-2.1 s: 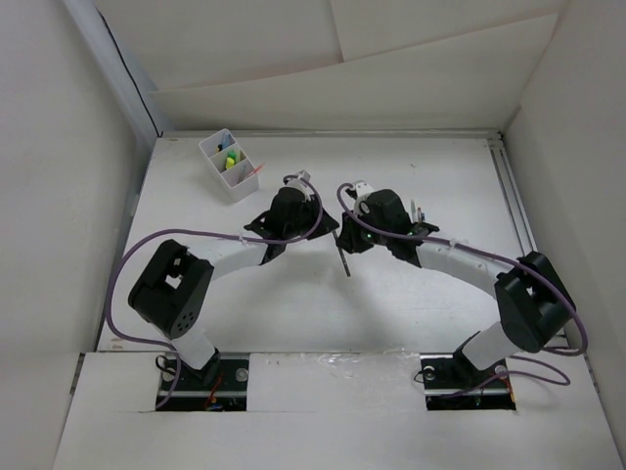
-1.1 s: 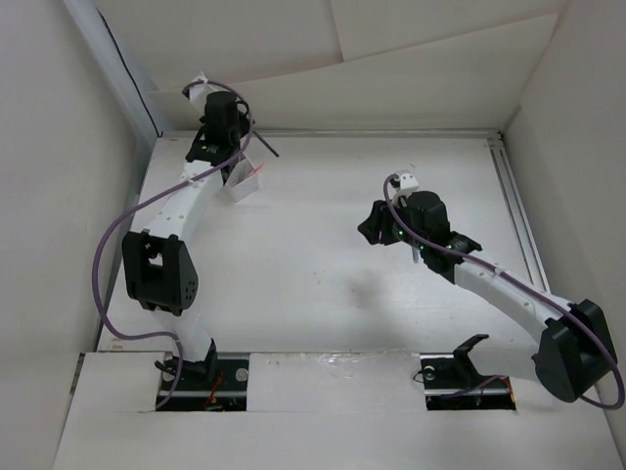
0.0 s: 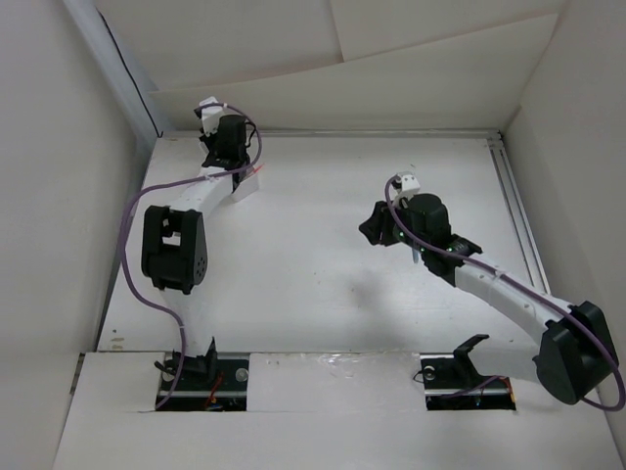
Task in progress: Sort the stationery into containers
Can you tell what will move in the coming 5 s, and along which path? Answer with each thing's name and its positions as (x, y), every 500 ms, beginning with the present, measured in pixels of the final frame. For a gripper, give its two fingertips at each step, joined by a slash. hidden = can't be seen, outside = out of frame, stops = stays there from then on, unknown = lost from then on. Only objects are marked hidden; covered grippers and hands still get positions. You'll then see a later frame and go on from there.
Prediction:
light blue pen: (414, 242) (414, 242) (414, 242) (413, 242) (412, 242) hidden hidden (347, 231) (336, 233) (331, 227) (307, 201)
left gripper: (235, 157)/(228, 161) (241, 153)/(223, 163) (296, 170)/(285, 185) (324, 199)/(315, 220) (319, 210)/(306, 234) (321, 214)/(307, 238) (326, 219)/(311, 239) (334, 223)/(320, 238) (336, 215)/(326, 227) (333, 210)/(327, 217) (309, 188)/(303, 195)
right gripper: (359, 228)/(373, 245) (379, 219)/(389, 241) (400, 232)/(410, 244) (407, 246)/(419, 252) (403, 254)/(412, 257) (394, 256)/(401, 258) (376, 252)/(382, 256) (348, 242)/(355, 249) (336, 241)/(344, 248) (335, 243)/(344, 251) (334, 244)/(350, 259)

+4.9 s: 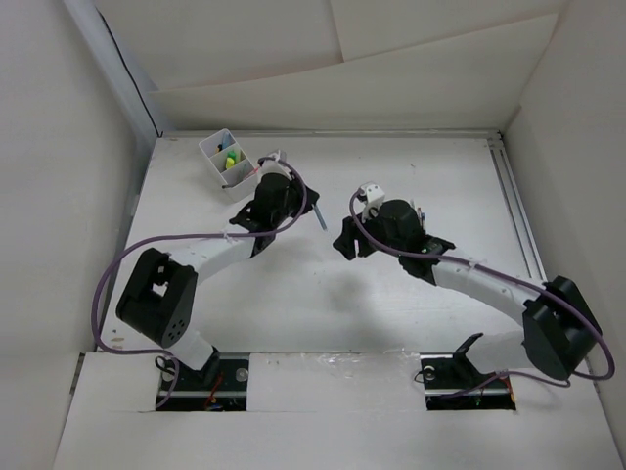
light blue pen: (316, 209) (262, 163) hidden hidden hidden hidden (241, 176) stops
left gripper: (319, 195)/(313, 203) (259, 152)/(253, 158) (238, 158)/(232, 162) (242, 166)/(236, 170) (249, 164)/(233, 172) (254, 142)/(239, 131) (308, 210)/(302, 230) (316, 212)/(305, 236) stops
right gripper: (333, 245)/(349, 259) (338, 239)/(355, 258) (342, 238)/(357, 257) (343, 237)/(358, 256) (343, 237)/(358, 256) (401, 233)/(411, 240) (404, 226)/(418, 233) (407, 229)/(419, 234) (407, 229)/(418, 233) (408, 228)/(415, 230) (402, 231)/(409, 233)

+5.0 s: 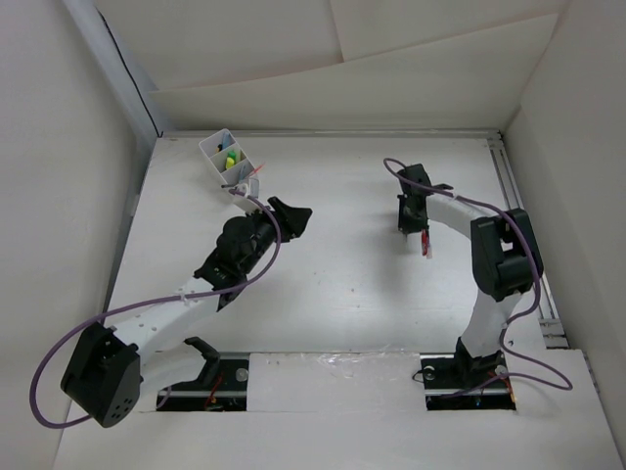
white and green pen: (405, 222) (375, 232) (345, 242) (330, 246) (328, 244) (310, 223) (263, 178) (249, 170) (246, 173) (242, 176) (238, 179)
left gripper: (312, 210)/(300, 235) (321, 216)/(309, 237) (331, 223)/(317, 239) (328, 224)/(317, 237) (325, 218)/(319, 226) (307, 200)/(303, 209) (257, 161)/(251, 167) (258, 156)/(253, 163) (274, 160)/(270, 170) (291, 164)/(287, 176) (307, 168)/(304, 183)
right gripper: (402, 231)/(409, 233) (374, 241)/(381, 245) (346, 251)/(353, 257) (331, 254)/(339, 260) (330, 252)/(339, 260) (332, 240)/(349, 257) (358, 230)/(371, 250) (373, 231)/(385, 249) (384, 234)/(396, 249) (395, 237)/(407, 249) (406, 240)/(419, 249)

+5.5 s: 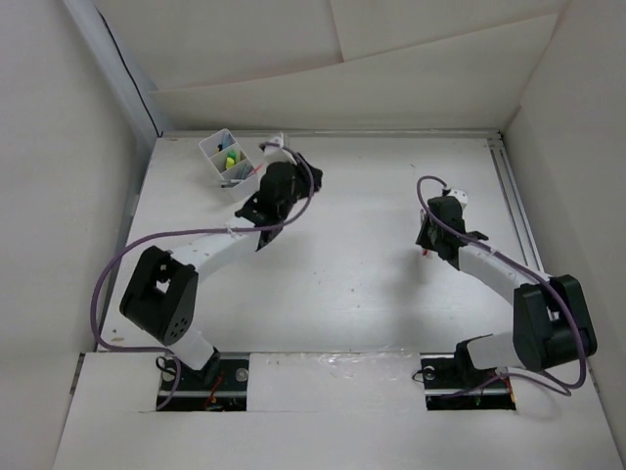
red pen: (424, 233) (423, 233) (420, 233) (415, 232) (409, 231) (407, 231) stops
dark blue pen with clear cap: (427, 236) (435, 237) (440, 236) stops
left gripper: (322, 171)/(319, 189) (321, 201)/(311, 220) (322, 214)/(308, 233) (326, 218)/(311, 235) (333, 223)/(316, 238) stops
right gripper: (417, 243)/(429, 250) (418, 241)/(429, 246) (415, 241)/(424, 245) (403, 242)/(411, 246) (382, 243)/(389, 249) (376, 243)/(383, 249) (377, 241)/(385, 247) (378, 240)/(387, 245) (380, 238)/(389, 243) (381, 236)/(391, 241) (383, 235)/(393, 239)

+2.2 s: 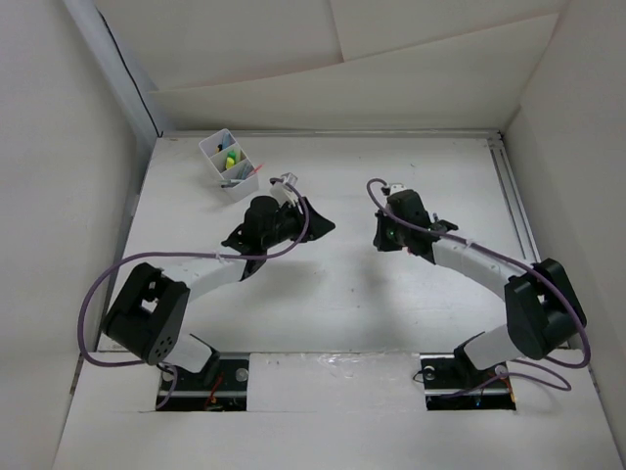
right gripper: (375, 244)/(381, 251) (376, 242)/(384, 249) (377, 241)/(386, 246) (379, 239)/(388, 244) (380, 237)/(390, 242) (382, 236)/(392, 240) (383, 234)/(394, 238) (385, 232)/(396, 236) (386, 231)/(398, 234) (387, 229)/(400, 232) (389, 228)/(402, 230)

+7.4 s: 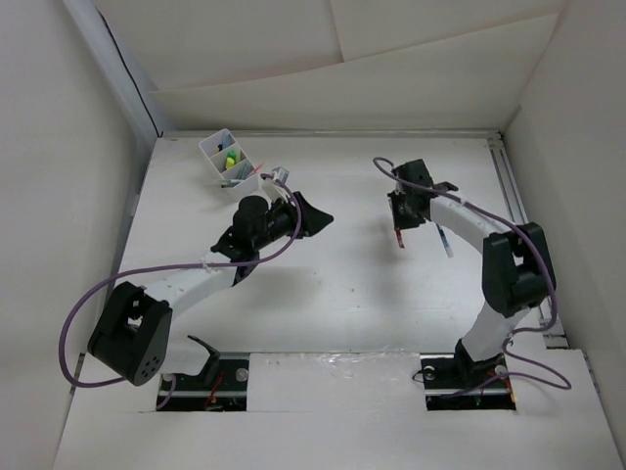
red pen: (396, 223) (356, 228) (335, 232) (329, 233) (302, 208) (250, 155) hidden hidden hidden hidden (230, 182)
left gripper: (334, 218)/(315, 234) (334, 208)/(319, 222) (330, 203)/(321, 215) (325, 203)/(319, 211) (299, 184)/(293, 192) (245, 143)/(240, 148) (241, 144)/(235, 148) (238, 150)/(232, 154) (241, 161)/(232, 165) (248, 144)/(231, 147) (300, 182)/(293, 200)
right gripper: (394, 226)/(401, 228) (354, 231)/(362, 236) (334, 235)/(342, 242) (331, 239)/(342, 248) (336, 236)/(352, 249) (349, 225)/(366, 242) (350, 225)/(366, 241) (350, 224)/(367, 241) (354, 222)/(369, 239) (361, 217)/(374, 235) (411, 223)/(423, 233)

